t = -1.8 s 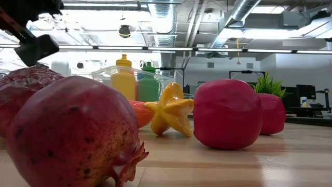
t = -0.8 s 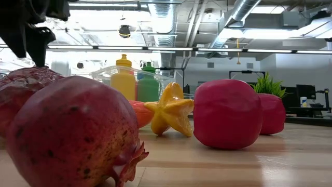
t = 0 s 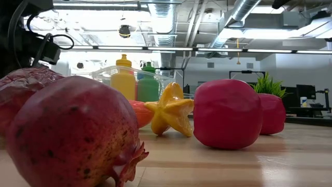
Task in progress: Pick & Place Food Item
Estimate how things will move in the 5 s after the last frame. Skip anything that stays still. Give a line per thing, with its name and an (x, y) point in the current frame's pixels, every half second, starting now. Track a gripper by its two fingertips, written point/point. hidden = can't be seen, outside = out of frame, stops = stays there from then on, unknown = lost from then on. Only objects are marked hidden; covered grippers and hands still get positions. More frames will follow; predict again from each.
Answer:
yellow pear: hidden (25, 64) hidden hidden hidden hidden hidden hidden hidden (212, 66) hidden
robot's left gripper: (13, 112)/outside (36, 75)/(29, 62) outside outside outside outside outside outside outside outside outside
robot's right gripper: outside/(273, 9) outside/(270, 9) outside outside outside outside outside outside (193, 18)/(196, 18) (222, 76)/(224, 76) (221, 89)/(228, 88)

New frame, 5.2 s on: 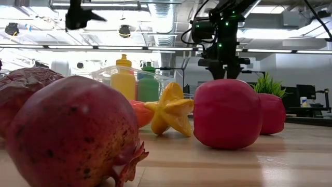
green pear: hidden hidden hidden hidden hidden hidden hidden hidden (108, 18) (118, 0) hidden
robot's left gripper: (108, 21)/outside (79, 61)/(86, 51) (83, 88)/(91, 84) (82, 96)/(91, 95) (80, 106)/(91, 104) (81, 107)/(91, 105) (82, 111)/(91, 106) (90, 101)/(95, 84) (109, 33)/(104, 5) outside outside
robot's right gripper: (218, 90)/(228, 88) (213, 85)/(224, 85) (209, 84)/(220, 84) (208, 84)/(219, 84) (208, 83)/(218, 84) (206, 83)/(217, 84) (204, 82)/(215, 84) (192, 69)/(202, 74) (168, 5)/(172, 21) outside outside

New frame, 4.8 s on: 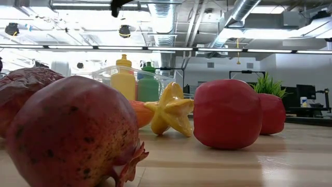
green pear: hidden hidden hidden hidden hidden hidden (228, 61) (227, 75) (226, 83) hidden hidden
robot's left gripper: outside outside outside outside outside outside outside outside (95, 25)/outside (69, 34)/(69, 9) outside
robot's right gripper: outside outside outside outside outside outside (220, 61)/(231, 59) (220, 79)/(231, 79) (215, 88)/(227, 87) (218, 89)/(231, 88) (217, 64)/(229, 68)

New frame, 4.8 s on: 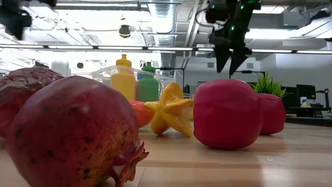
robot's left gripper: (20, 41)/(15, 15) outside outside outside outside outside outside outside outside outside outside
robot's right gripper: (218, 73)/(230, 75) (217, 60)/(229, 64) (216, 60)/(228, 64) (216, 58)/(227, 63) (215, 58)/(227, 63) (215, 58)/(227, 63) (209, 50)/(219, 58) outside/(181, 6) outside outside outside

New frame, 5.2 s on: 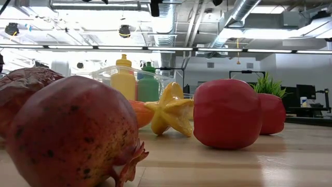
small orange fruit: hidden hidden (208, 49) (206, 83) hidden hidden hidden hidden hidden hidden hidden
robot's left gripper: outside outside outside (120, 2)/outside (99, 22)/(102, 0) (67, 34)/(65, 12) (33, 40)/(15, 15) (22, 99)/outside (28, 111)/(4, 105) (26, 114)/(7, 112) (65, 70)/(59, 57)
robot's right gripper: outside outside (200, 50)/(210, 56) (206, 89)/(214, 89) (199, 94)/(208, 92) (202, 90)/(213, 87) (200, 56)/(212, 57) (202, 29)/(214, 36) (201, 28)/(213, 35) (198, 23)/(211, 32) outside/(190, 7)

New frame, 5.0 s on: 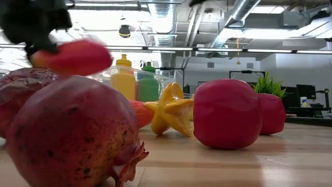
red watermelon slice: (73, 58) hidden hidden hidden hidden hidden (232, 77) hidden hidden hidden hidden
robot's left gripper: (65, 70)/(59, 57) outside outside outside outside outside outside outside (59, 22)/outside outside outside
robot's right gripper: outside/(190, 7) outside outside outside outside (200, 34)/(211, 36) (219, 80)/(230, 79) (218, 85)/(231, 83) (208, 73)/(224, 73) (200, 61)/(216, 64) (197, 55)/(214, 61)

